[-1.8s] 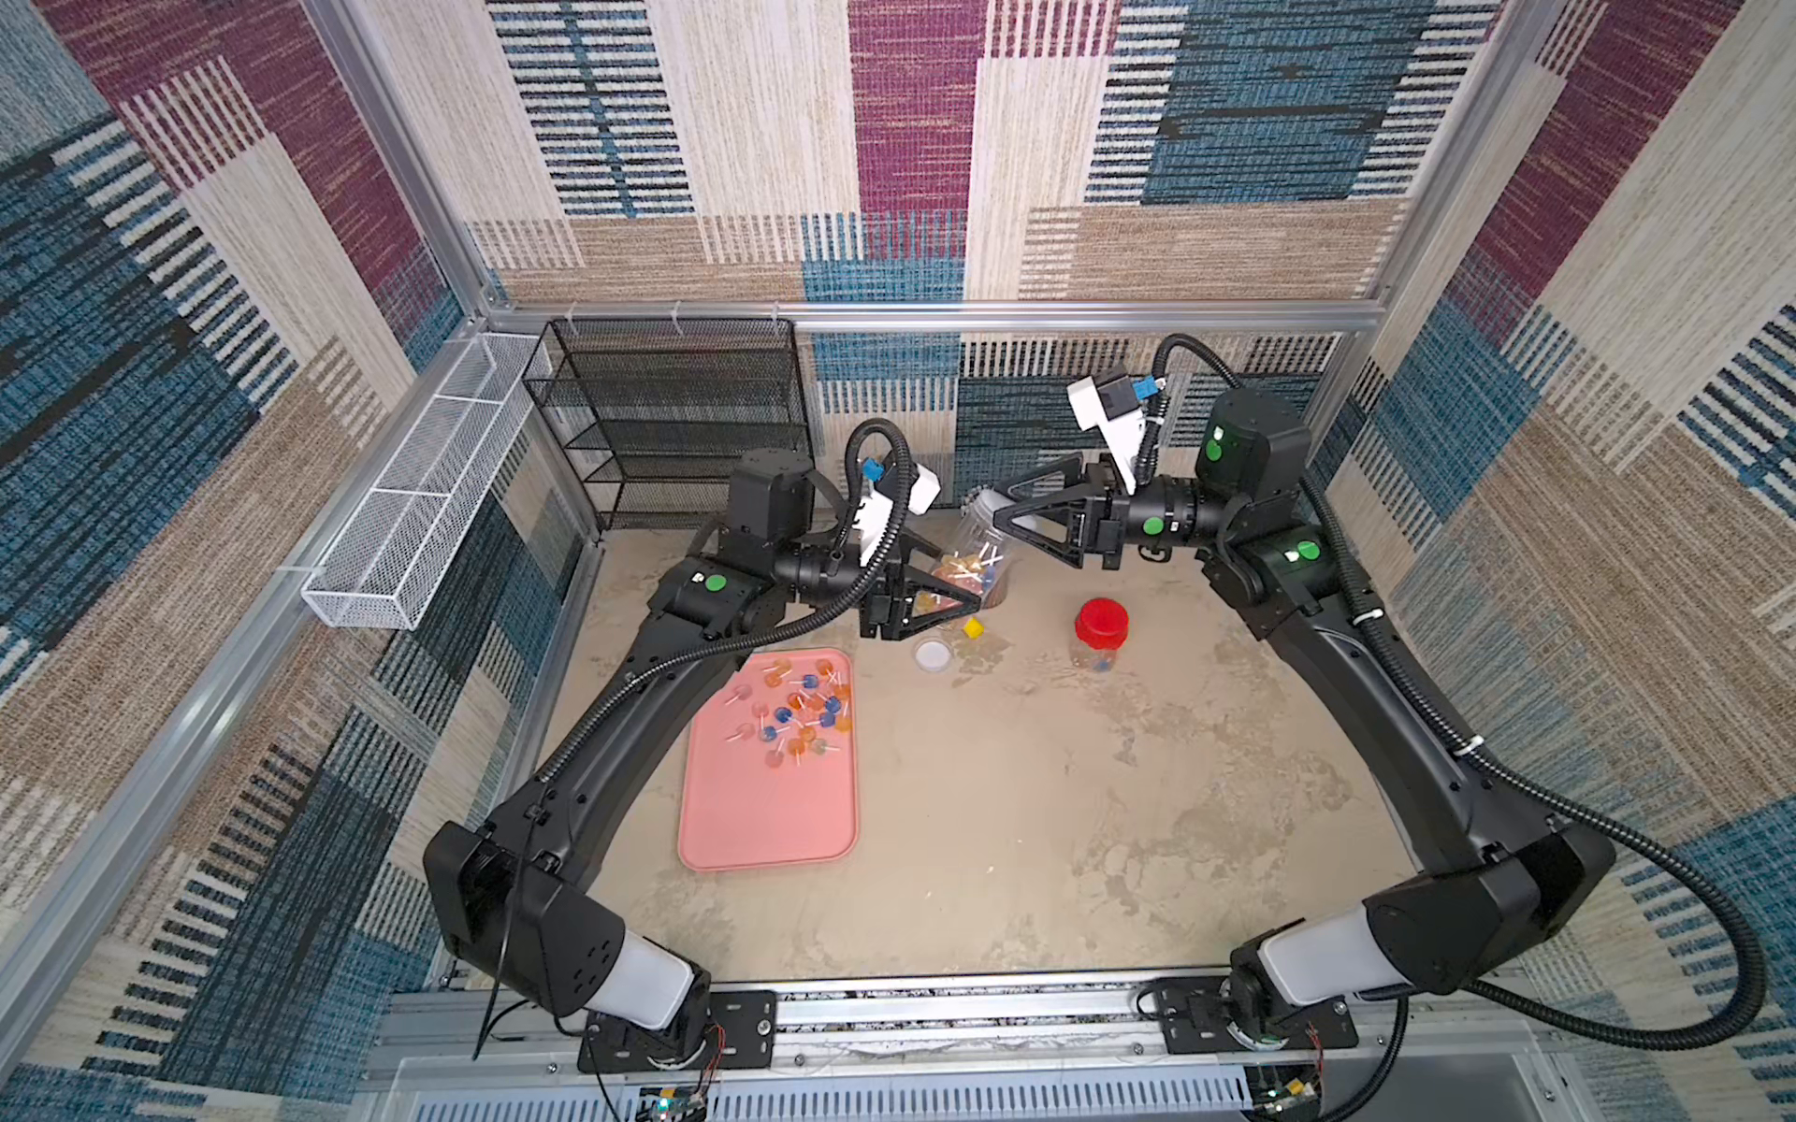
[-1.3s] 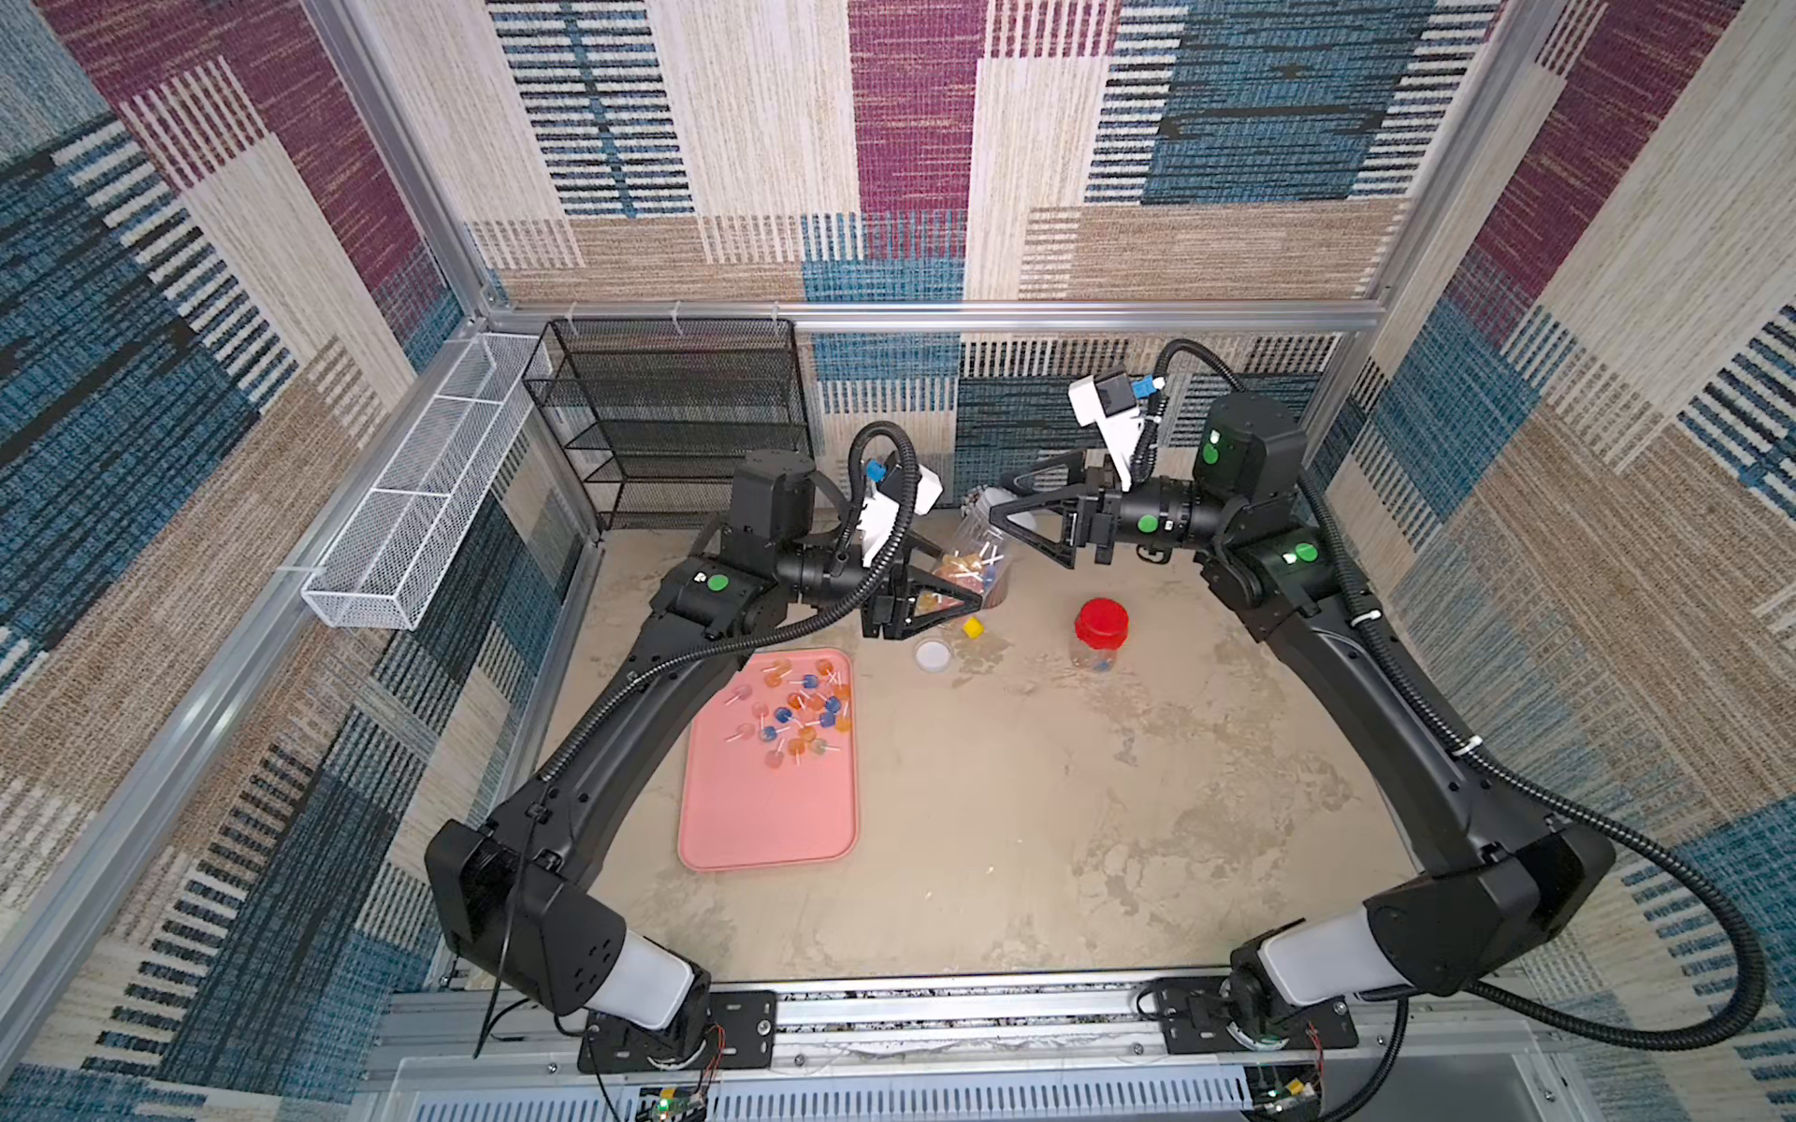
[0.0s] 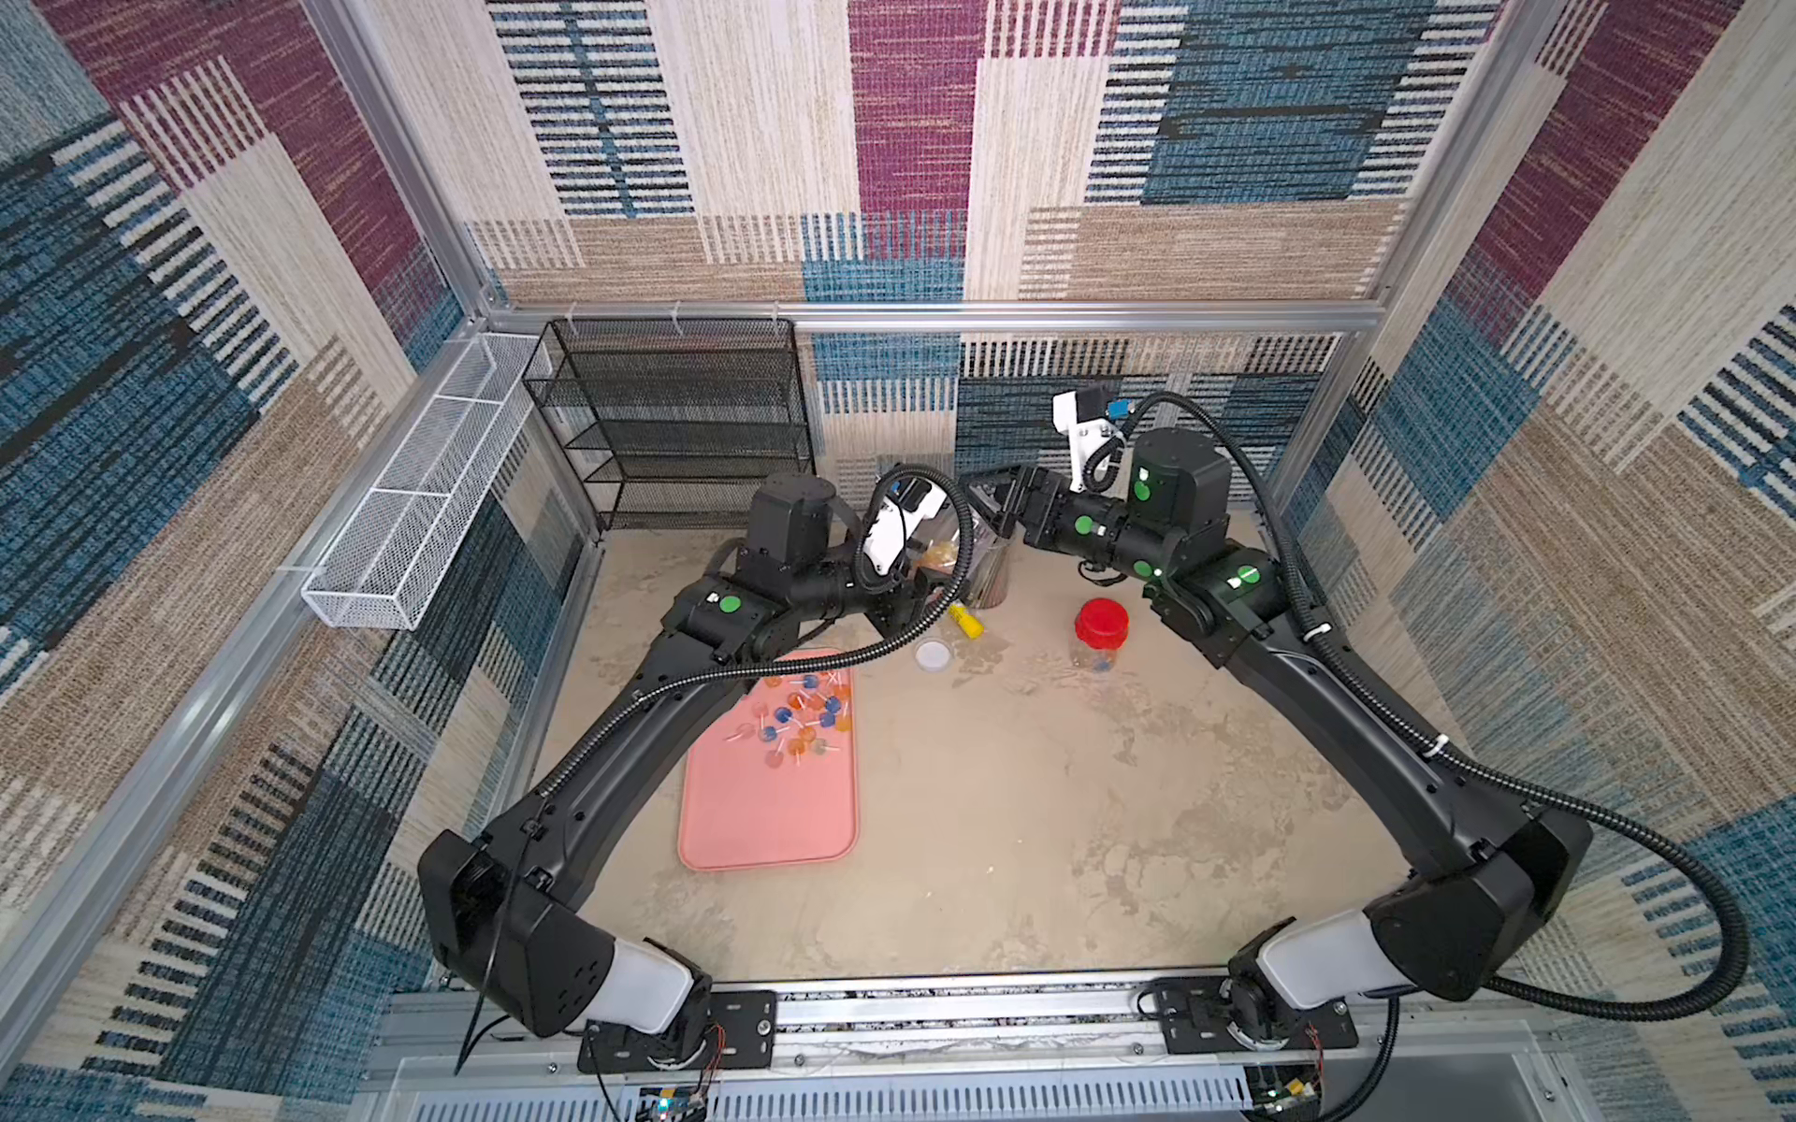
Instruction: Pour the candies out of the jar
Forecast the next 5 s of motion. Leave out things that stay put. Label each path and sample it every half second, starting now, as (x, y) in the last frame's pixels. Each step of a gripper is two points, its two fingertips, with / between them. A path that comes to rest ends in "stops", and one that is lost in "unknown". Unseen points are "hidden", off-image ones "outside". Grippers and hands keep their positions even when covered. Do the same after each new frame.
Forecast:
robot's left gripper: (938, 556)/(967, 585) (941, 554)/(969, 583) (974, 557)/(982, 592) (977, 567)/(982, 603) (969, 566)/(979, 601) stops
robot's right gripper: (957, 481)/(995, 493) (959, 488)/(982, 495) (974, 504)/(981, 483) (981, 519)/(984, 494) (990, 504)/(1010, 470) (982, 496)/(1015, 485) (968, 502)/(997, 493) (967, 501)/(999, 491) (971, 501)/(1001, 491) (977, 500)/(1002, 491) (992, 502)/(1014, 494)

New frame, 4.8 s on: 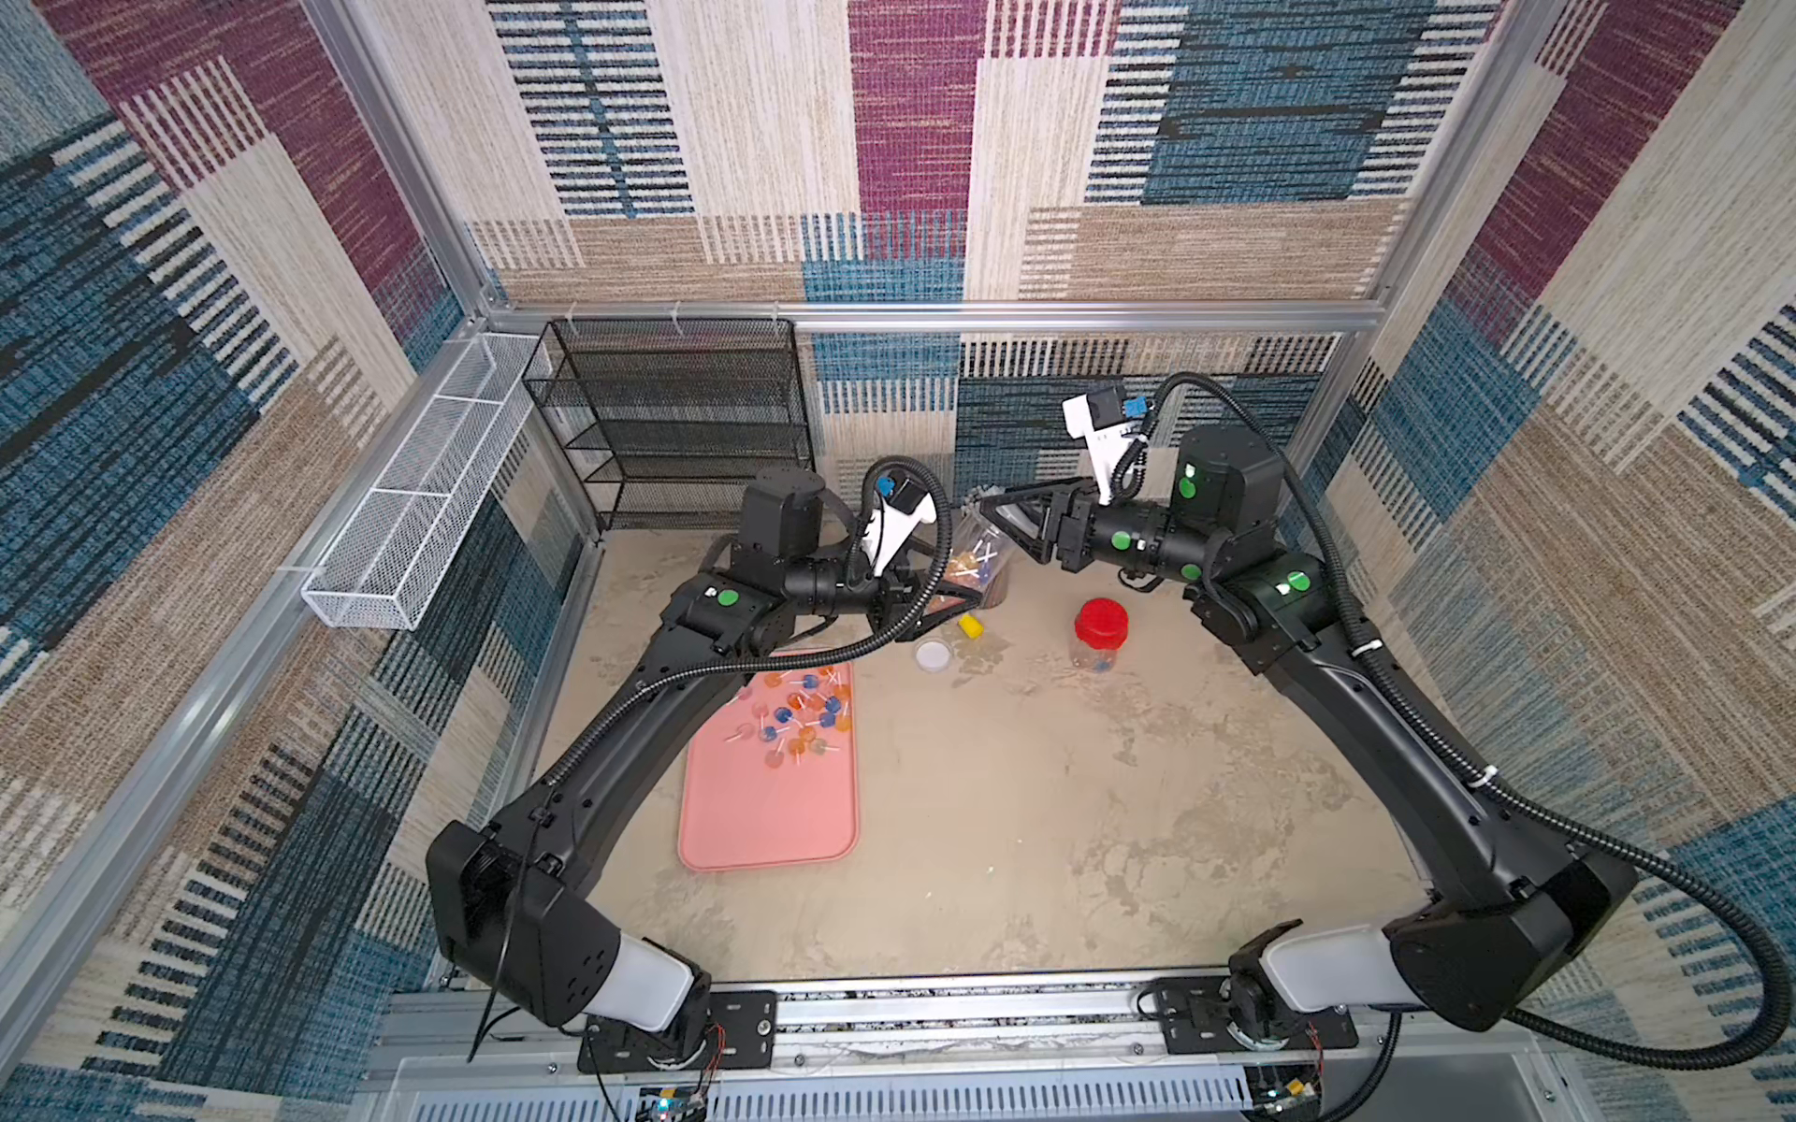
clear plastic candy jar: (971, 555) (971, 555) (971, 561) (958, 564) (926, 570) (840, 582) (792, 585) (791, 583) (789, 595) (788, 659) (794, 736)
white jar lid: (993, 513) (993, 512) (993, 508) (1001, 506) (1005, 530) (998, 623) hidden (988, 676) stops
robot's left gripper: (957, 566)/(976, 597) (960, 563)/(978, 595) (969, 571)/(982, 604) (958, 577)/(974, 609) (904, 594)/(926, 620) (823, 614)/(851, 627) (806, 603)/(834, 613) (805, 601)/(833, 611) (797, 612)/(827, 621) (772, 716)/(806, 710) (797, 777)/(825, 749)
robot's right gripper: (987, 501)/(1010, 494) (987, 507)/(1004, 496) (977, 507)/(986, 492) (987, 504)/(995, 489) (991, 536)/(1012, 525) (975, 660)/(1001, 655) (960, 652)/(990, 649) (971, 663)/(1003, 662) (960, 624)/(1020, 625) (985, 616)/(1047, 619) (997, 627)/(1057, 631)

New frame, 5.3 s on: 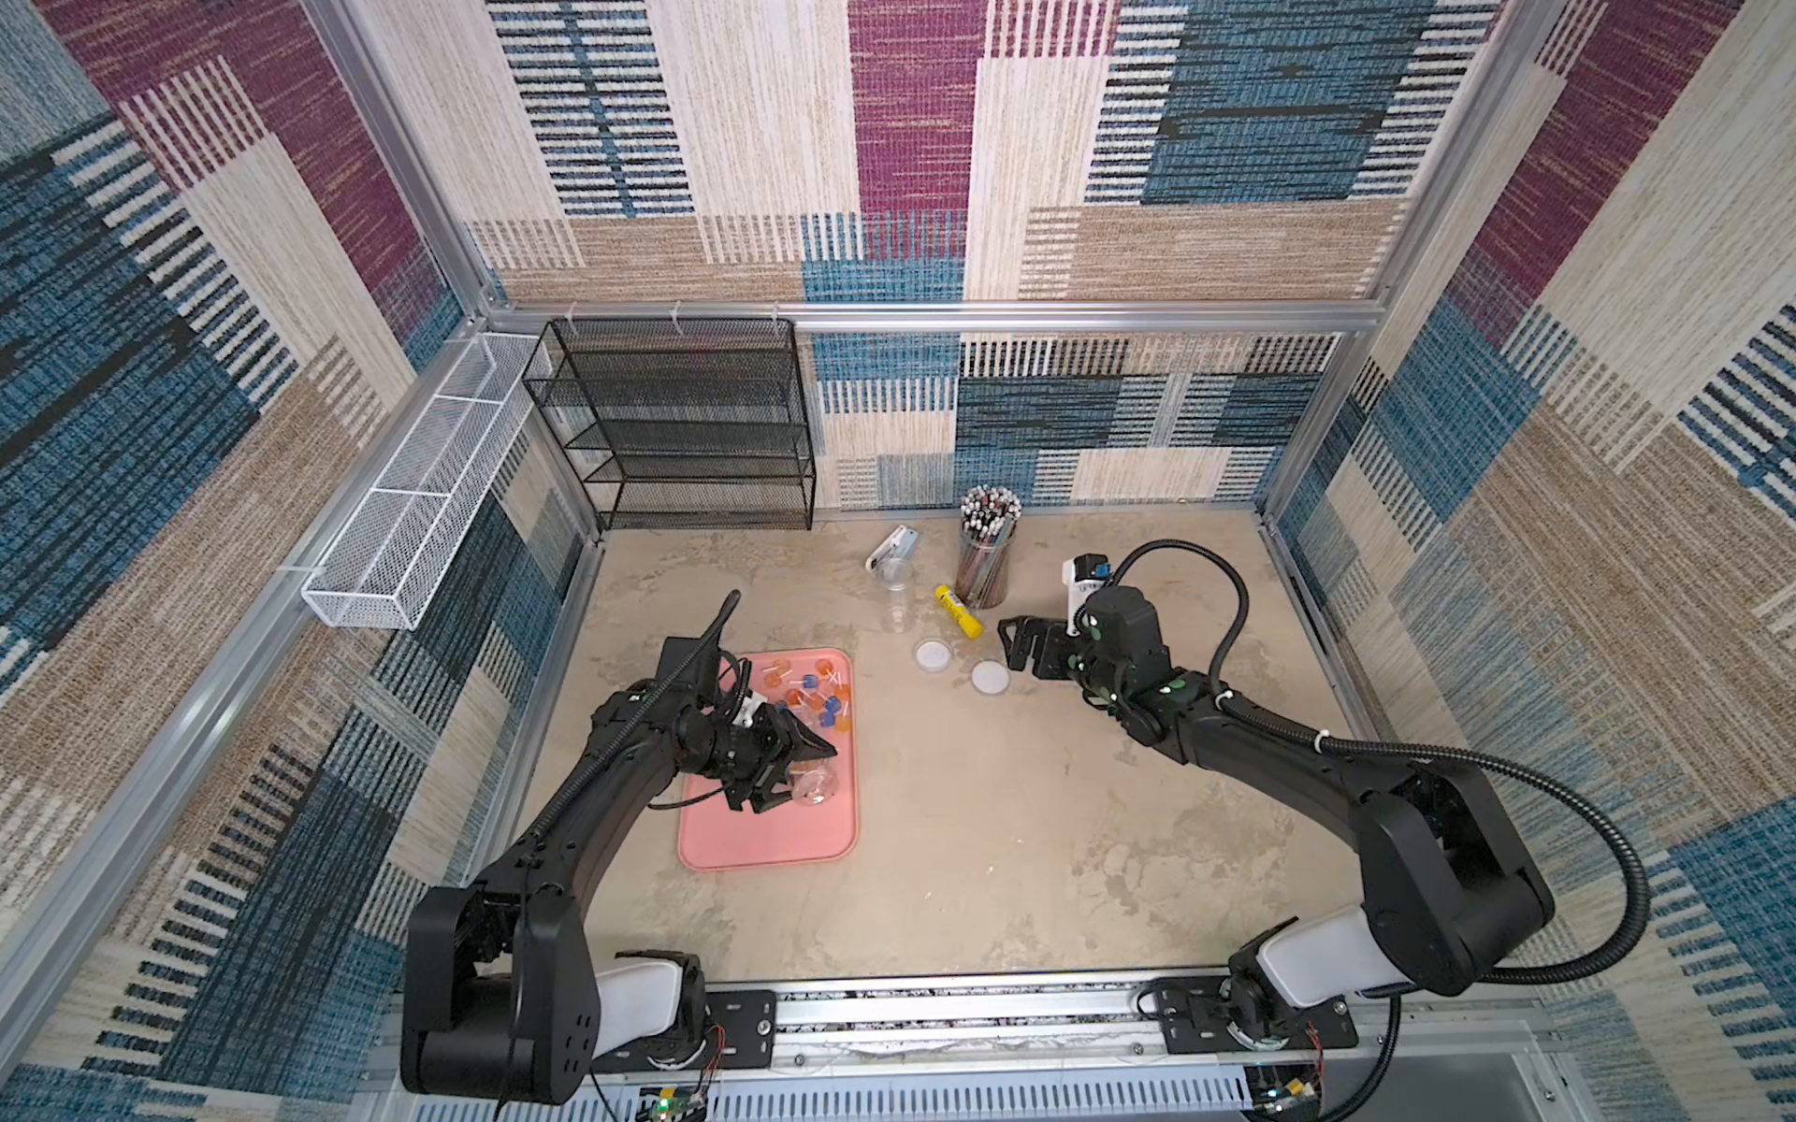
clear plastic candy jar: (797, 777) (797, 791) (802, 765) (798, 731) (794, 742) (789, 754) (785, 728) (788, 703) (789, 649) (817, 586) (882, 590)
robot's left gripper: (810, 787)/(832, 753) (811, 801)/(827, 762) (822, 777)/(830, 735) (819, 751)/(826, 711) (802, 722)/(814, 687) (806, 774)/(796, 733) (803, 730)/(790, 690) (803, 728)/(791, 687) (794, 653)/(797, 614) (831, 624)/(854, 609) (861, 614)/(890, 632)
robot's right gripper: (1002, 625)/(1062, 629) (1009, 622)/(1070, 627) (1012, 619)/(1073, 624) (1011, 612)/(1072, 618) (1007, 606)/(1068, 611) (997, 609)/(1057, 614) (996, 609)/(1055, 615) (999, 611)/(1058, 617) (1011, 586)/(1070, 593) (994, 545)/(1040, 537) (967, 562)/(986, 554)

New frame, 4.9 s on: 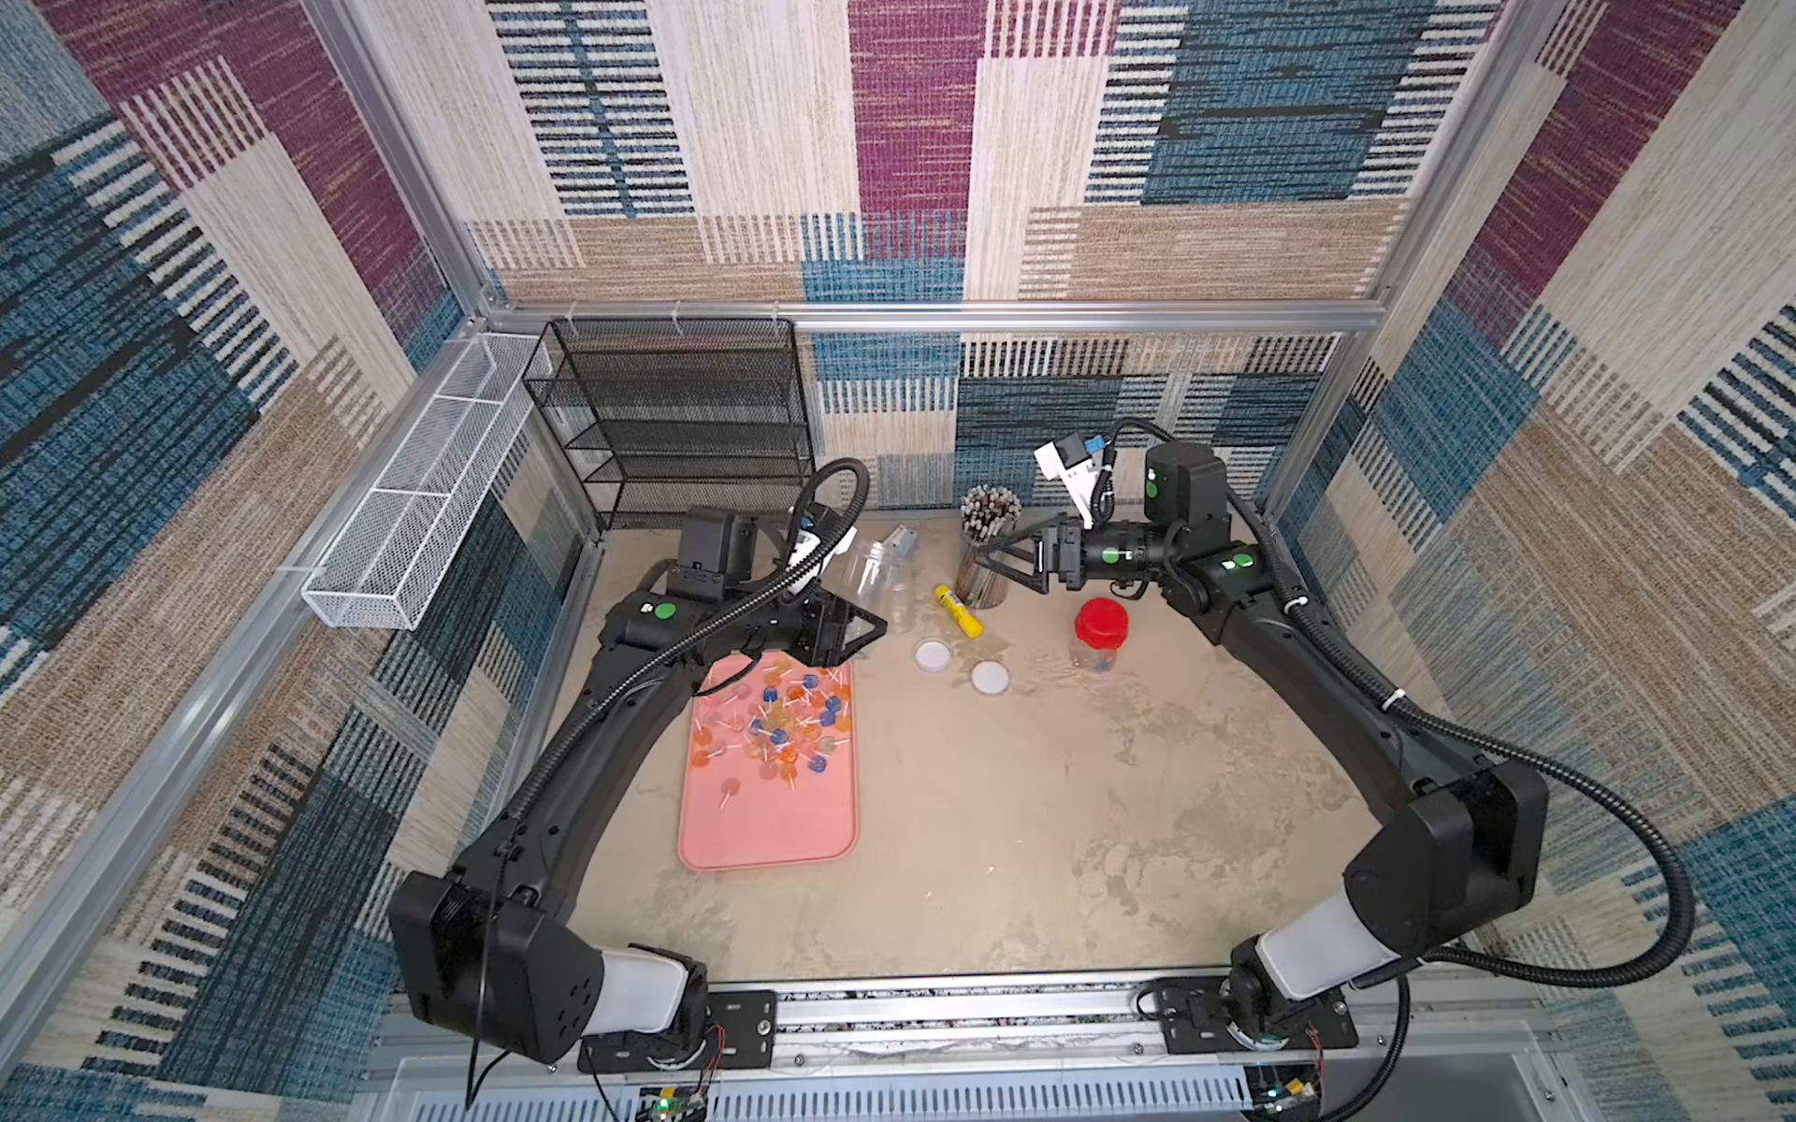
clear plastic candy jar: (873, 586) (910, 601) (916, 605) (905, 602) (871, 594) (847, 591) stops
robot's left gripper: (855, 613)/(884, 628) (893, 628)/(918, 652) (899, 633)/(923, 659) (876, 624)/(920, 668) (743, 612)/(800, 615) (703, 616)/(762, 603) (692, 615)/(750, 600) (691, 616)/(750, 600) (691, 619)/(748, 603) (744, 625)/(802, 614) (812, 661)/(876, 666)
robot's right gripper: (976, 555)/(997, 544) (932, 585)/(955, 577) (912, 592)/(929, 589) (914, 587)/(927, 584) (870, 549)/(895, 544) (819, 561)/(850, 547) (816, 595)/(845, 576) (804, 594)/(851, 565) (823, 576)/(879, 552) (995, 602)/(1058, 597) (1071, 603)/(1134, 613)

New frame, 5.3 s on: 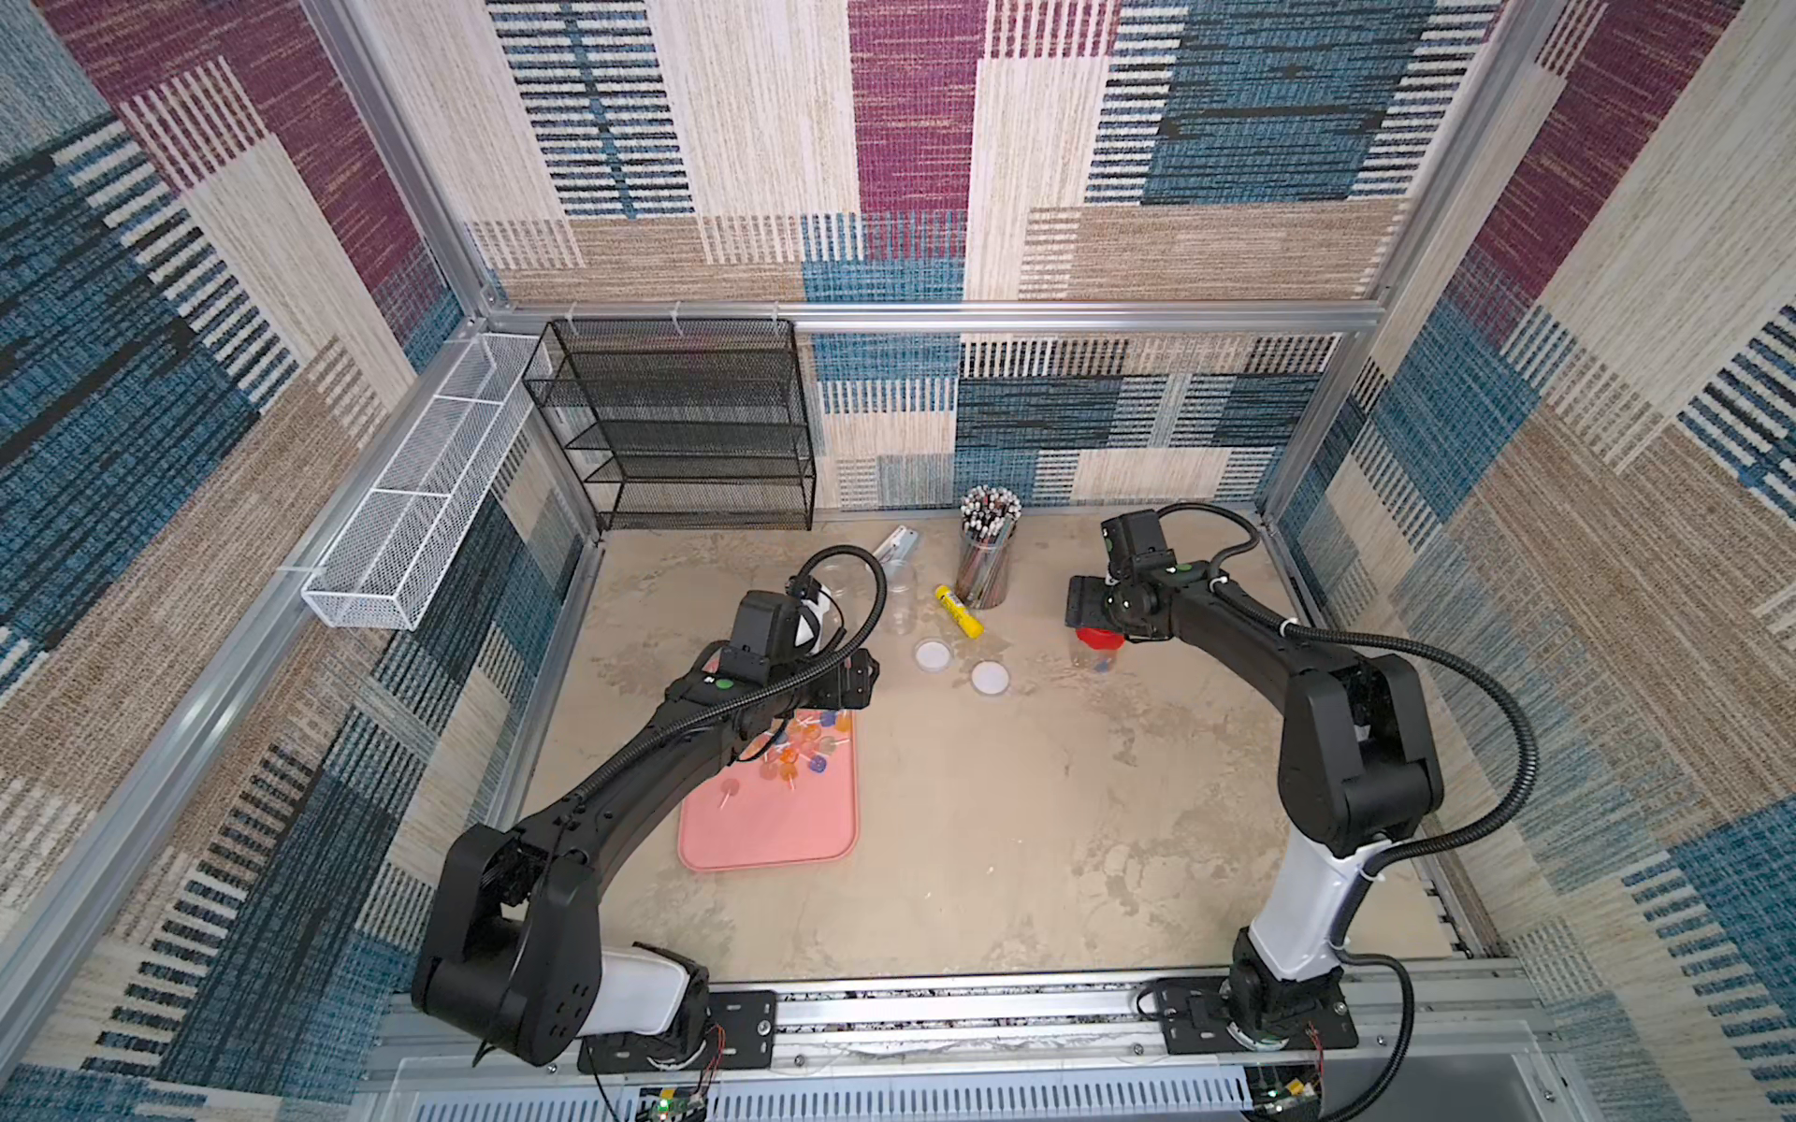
candy jar with red lid: (1100, 634) (1082, 613) (1054, 599) (1010, 606) (1001, 614) (998, 614) (996, 614) (994, 613) (985, 608) (970, 595) (959, 589)
robot's left gripper: (811, 667)/(876, 669) (808, 660)/(873, 662) (862, 603)/(918, 620) (935, 612)/(975, 651) (964, 613)/(997, 655) (970, 613)/(997, 650) (973, 617)/(994, 646) (973, 617)/(994, 646) (967, 618)/(990, 647) (942, 602)/(972, 629) (941, 601)/(972, 628)
robot's right gripper: (1072, 607)/(1129, 614) (1087, 615)/(1127, 621) (1034, 571)/(1072, 575) (1008, 579)/(1028, 582) (997, 590)/(1010, 594) (995, 586)/(1008, 589) (992, 587)/(1006, 589) (990, 582)/(1003, 585) (990, 560)/(1010, 568) (989, 558)/(1022, 576) (968, 550)/(998, 568)

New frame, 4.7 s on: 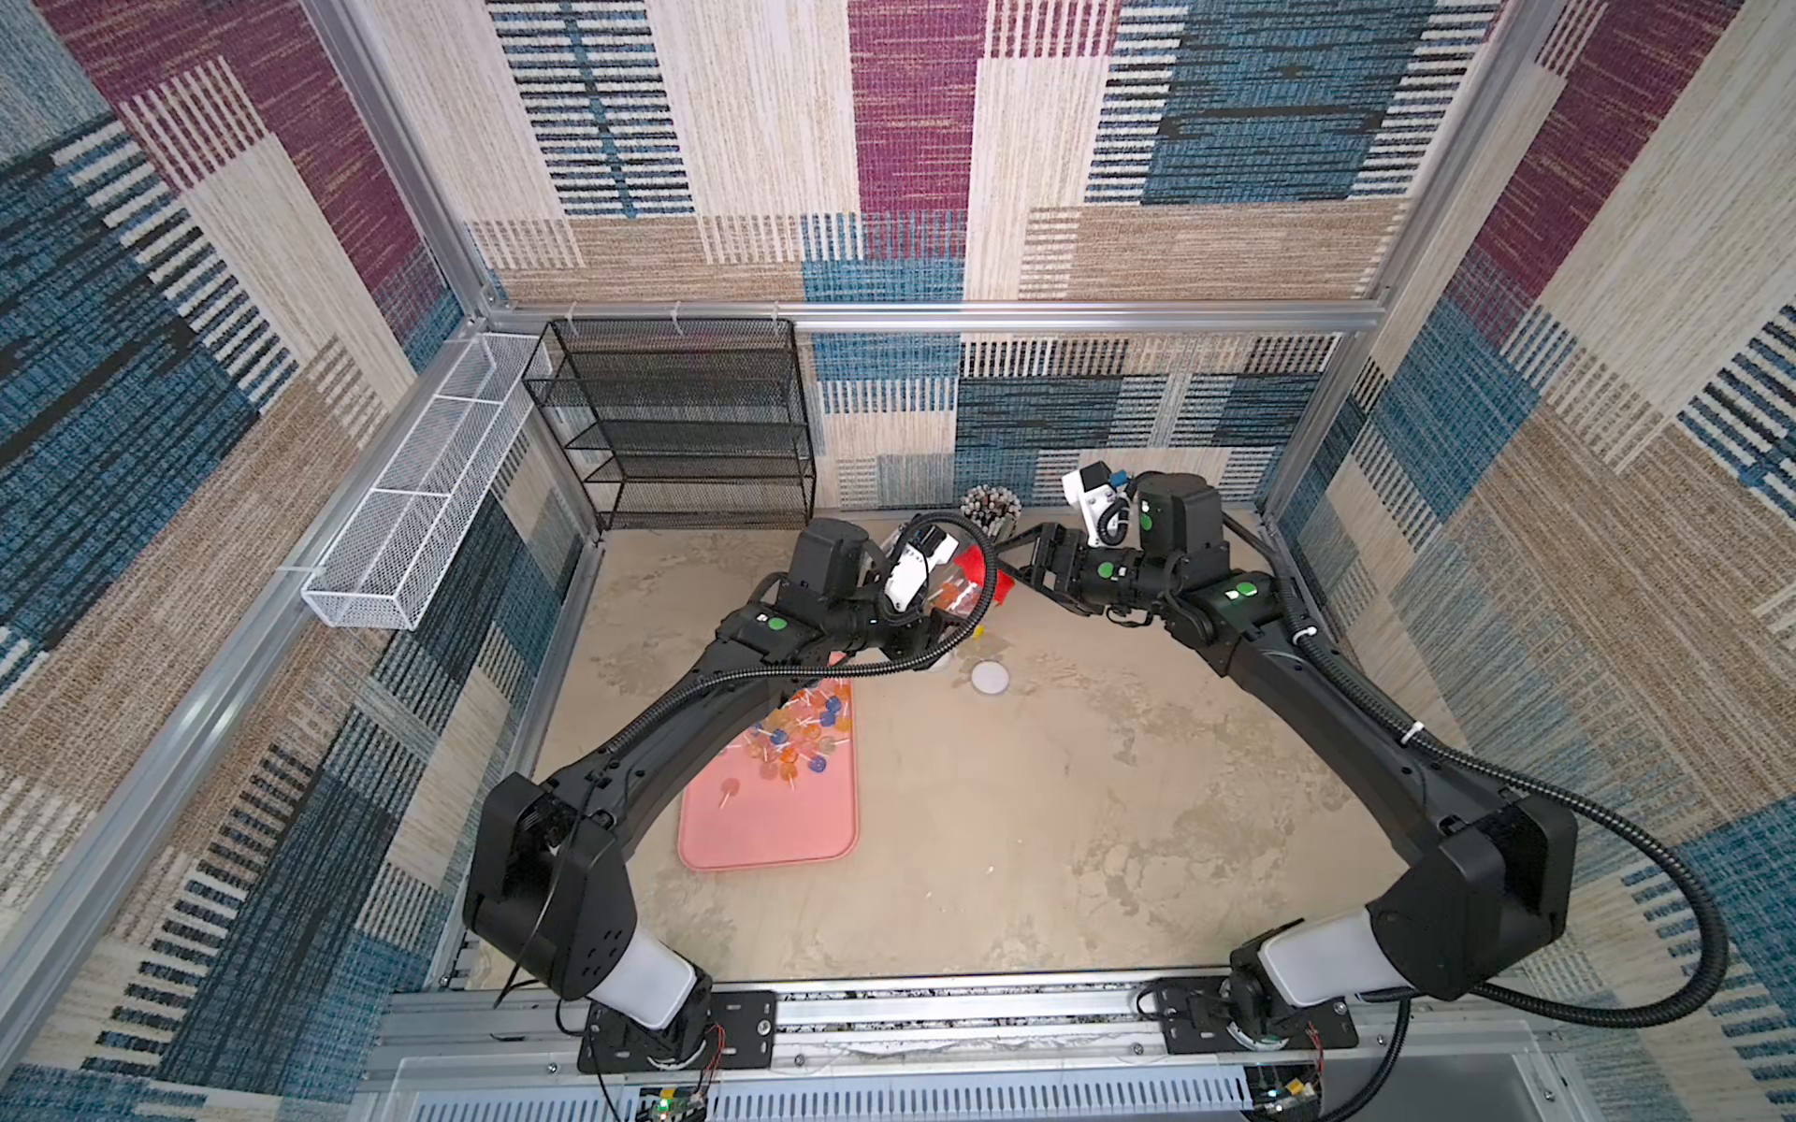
robot's left gripper: (942, 602)/(972, 629) (941, 601)/(971, 628) (945, 592)/(972, 617) (971, 590)/(981, 613) (943, 580)/(969, 604) (937, 579)/(966, 605) (938, 578)/(967, 604) (976, 584)/(981, 610) (962, 579)/(977, 607) (940, 571)/(969, 601) (934, 578)/(964, 609)
robot's right gripper: (986, 555)/(1018, 574) (963, 553)/(994, 570) (965, 547)/(990, 557) (985, 551)/(993, 536) (980, 524)/(1008, 533) (962, 526)/(997, 540) (963, 528)/(989, 537) (999, 547)/(1007, 526) (1002, 506)/(1027, 497) (968, 518)/(1005, 532) (968, 524)/(992, 533)

